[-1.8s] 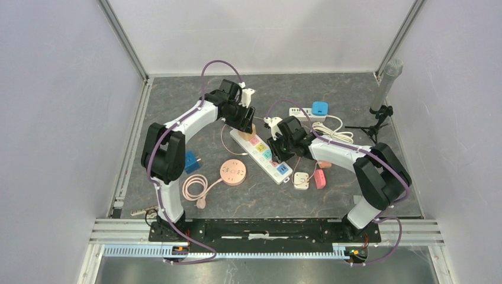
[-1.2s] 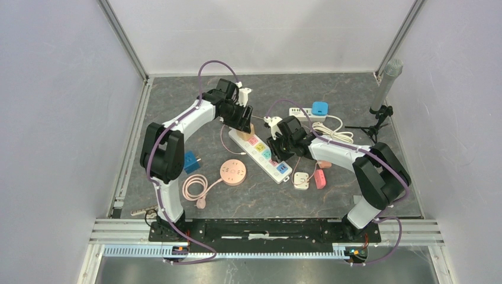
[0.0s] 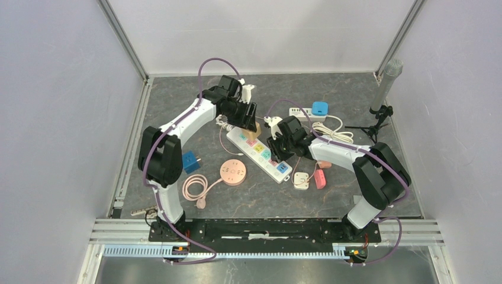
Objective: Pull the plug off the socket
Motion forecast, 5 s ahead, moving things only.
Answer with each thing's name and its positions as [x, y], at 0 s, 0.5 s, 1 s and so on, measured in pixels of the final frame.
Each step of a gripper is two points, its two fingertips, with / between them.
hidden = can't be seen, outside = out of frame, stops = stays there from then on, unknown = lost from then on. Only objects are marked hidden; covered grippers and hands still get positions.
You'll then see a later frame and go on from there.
tan cube plug: [253, 130] [237, 123] [210, 121] [200, 126] [197, 132] [186, 140] stops
small white power strip: [307, 115] [307, 115] [307, 115] [307, 115] [307, 115] [307, 115] [307, 115] [306, 114] [301, 117] [292, 121] [285, 123]
light blue square plug: [320, 108] [320, 108] [320, 108] [320, 108] hidden hidden [320, 108] [318, 108] [313, 111] [305, 115] [297, 118]
robot's left gripper: [245, 127]/[255, 130] [230, 119]/[242, 120] [199, 126]/[208, 119] [195, 132]/[203, 123] [187, 134]/[198, 124] [176, 133]/[192, 121] [167, 119]/[184, 107] [158, 122]/[176, 109] [189, 112]/[203, 101] [249, 121]/[261, 114] [267, 121]/[275, 116]
robot's right gripper: [273, 160]/[278, 156] [272, 159]/[279, 154] [263, 148]/[276, 140] [275, 127]/[291, 123] [297, 118]/[315, 117] [311, 108]/[332, 107] [314, 104]/[334, 105] [311, 107]/[330, 108] [309, 108]/[322, 109] [292, 114]/[306, 115] [288, 115]/[302, 116]

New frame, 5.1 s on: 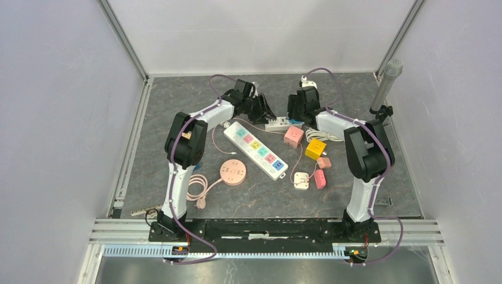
light blue square plug: [296, 118] [295, 117] [293, 115] [292, 111] [288, 111] [269, 116] [257, 118] stops
robot's left gripper: [269, 122]/[276, 118] [267, 125]/[274, 121] [265, 124]/[272, 121] [262, 122]/[271, 119] [233, 104]/[247, 98] [198, 125]/[218, 116] [189, 123]/[210, 114] [182, 128]/[203, 119] [163, 136]/[187, 128] [138, 142]/[163, 130] [96, 155]/[124, 141]
robot's right gripper: [288, 114]/[302, 115] [287, 115]/[301, 114] [285, 111]/[298, 111] [284, 110]/[297, 109] [278, 113]/[292, 110] [252, 117]/[265, 112] [250, 119]/[263, 114] [247, 118]/[263, 111] [278, 116]/[298, 111] [351, 117]/[380, 121] [409, 114]/[444, 126]

